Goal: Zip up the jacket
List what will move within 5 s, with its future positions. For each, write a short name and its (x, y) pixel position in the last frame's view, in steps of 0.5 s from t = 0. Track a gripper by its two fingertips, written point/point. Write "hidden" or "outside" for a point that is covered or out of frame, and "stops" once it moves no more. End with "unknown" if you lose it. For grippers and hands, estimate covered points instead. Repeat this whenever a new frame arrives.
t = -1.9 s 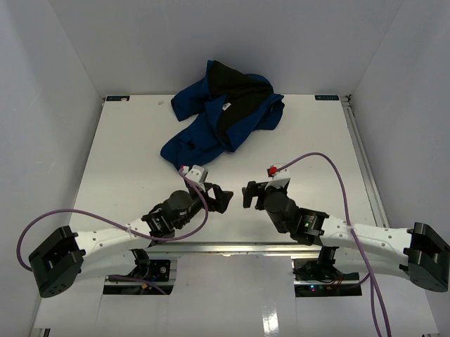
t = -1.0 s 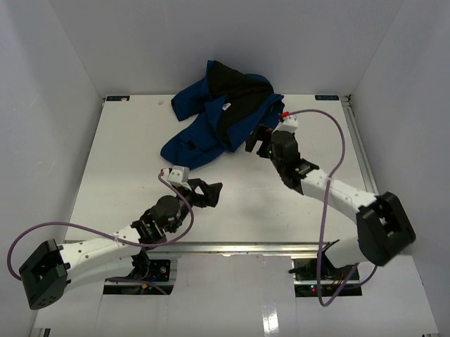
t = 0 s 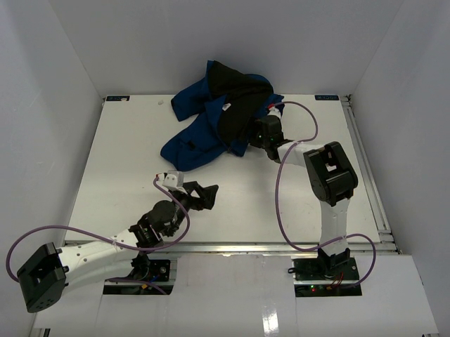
blue jacket with black lining: (224, 114) (224, 116) (234, 138) (238, 146) stops
robot's left gripper: (197, 181)/(217, 185) (198, 183)/(217, 186) (204, 180)/(224, 183) (227, 173)/(247, 179) (241, 190)/(256, 200) (247, 195)/(260, 207) (252, 194)/(261, 203) (260, 196)/(261, 196) stops
robot's right gripper: (238, 133)/(254, 139) (244, 137)/(247, 138) (265, 176)/(265, 176) (266, 189)/(267, 189) (263, 191)/(265, 191) (261, 191)/(263, 190) (259, 190)/(261, 190) (258, 186)/(263, 185) (260, 182)/(265, 181) (260, 184)/(266, 185) (255, 185)/(258, 186)

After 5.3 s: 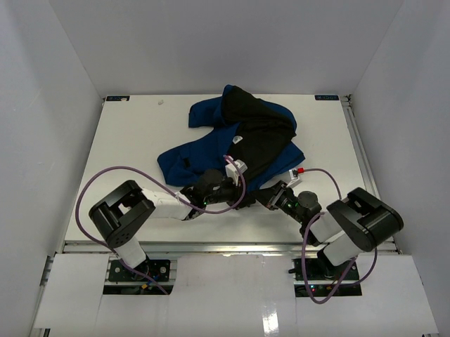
robot's left gripper: (255, 200)/(256, 200) (248, 192)/(258, 199) (243, 187)/(254, 193) (241, 197)/(250, 204) (241, 191)/(251, 199) (231, 186)/(241, 193) (240, 192)/(248, 201) (248, 195)/(253, 204) (251, 202)/(252, 204) (252, 201)/(253, 203) (253, 199)/(253, 201)
robot's right gripper: (251, 191)/(251, 192) (252, 202)/(252, 202) (250, 201)/(250, 201) (248, 197)/(249, 197) (255, 180)/(255, 180) (254, 184)/(254, 184) (251, 189)/(251, 188) (249, 193)/(249, 192) (248, 194)/(248, 193) (248, 196)/(251, 191) (252, 195)/(254, 192)

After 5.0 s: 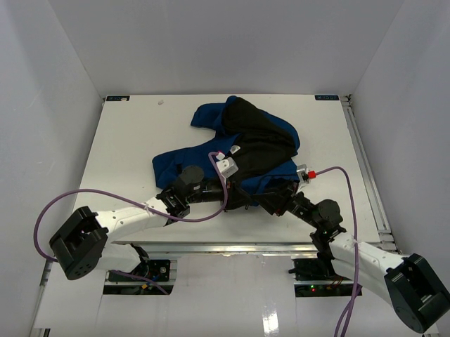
blue jacket with black lining: (234, 152) (234, 152) (234, 152) (234, 152) (234, 152) (234, 152) (234, 152) (235, 152) (232, 151) (217, 161) (204, 173)
robot's left gripper: (253, 199)/(253, 201) (252, 199)/(253, 200) (249, 199)/(251, 202) (241, 197)/(246, 206) (247, 203)/(251, 212) (232, 195)/(240, 199) (209, 154)/(225, 156) (212, 130)/(229, 131) (214, 119)/(214, 119) (177, 112)/(177, 112) (185, 127)/(185, 127)
robot's right gripper: (252, 195)/(254, 192) (249, 194)/(250, 192) (249, 194)/(249, 194) (251, 196)/(251, 196) (250, 198)/(250, 198) (254, 196)/(254, 196) (254, 197)/(255, 197) (259, 193)/(259, 193) (261, 189)/(261, 189) (269, 184)/(269, 184) (269, 186)/(269, 186)

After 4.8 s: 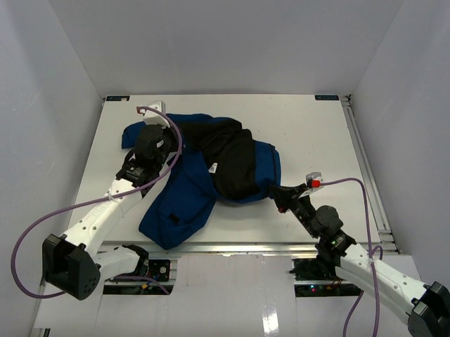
robot's left gripper: (180, 130)/(180, 130) (194, 105)/(194, 105) (195, 171)/(195, 171) (199, 201)/(212, 203) (195, 169)/(210, 168) (166, 155)/(175, 145) (162, 163)/(165, 150) (169, 163)/(171, 150) (178, 155)/(181, 144) (180, 144)/(180, 144) (189, 123)/(189, 123)

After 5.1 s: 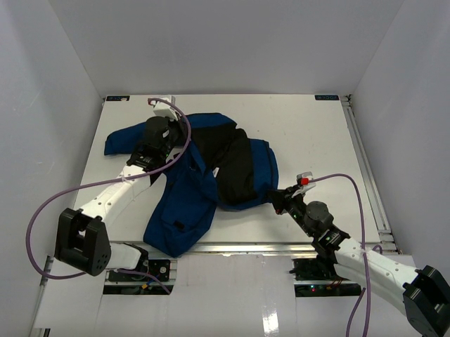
robot's left gripper: (187, 124)/(187, 124) (192, 124)/(192, 124) (218, 147)/(218, 147) (241, 180)/(241, 180) (232, 194)/(238, 205) (218, 173)/(231, 176) (240, 175)/(246, 175) (193, 129)/(193, 129) (196, 157)/(196, 157) (216, 194)/(227, 204) (214, 187)/(229, 195)

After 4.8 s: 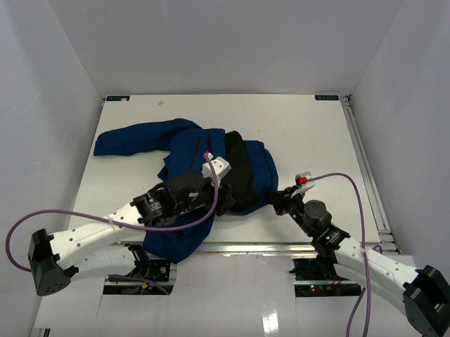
robot's left gripper: (222, 190)/(235, 200) (205, 187)/(220, 192) (206, 193)/(217, 193) (218, 203)/(227, 204) (219, 207)/(223, 208) (205, 198)/(219, 199) (183, 121)/(199, 116) (211, 136)/(225, 132) (209, 133)/(209, 133) (187, 127)/(195, 127) (190, 119)/(204, 116)

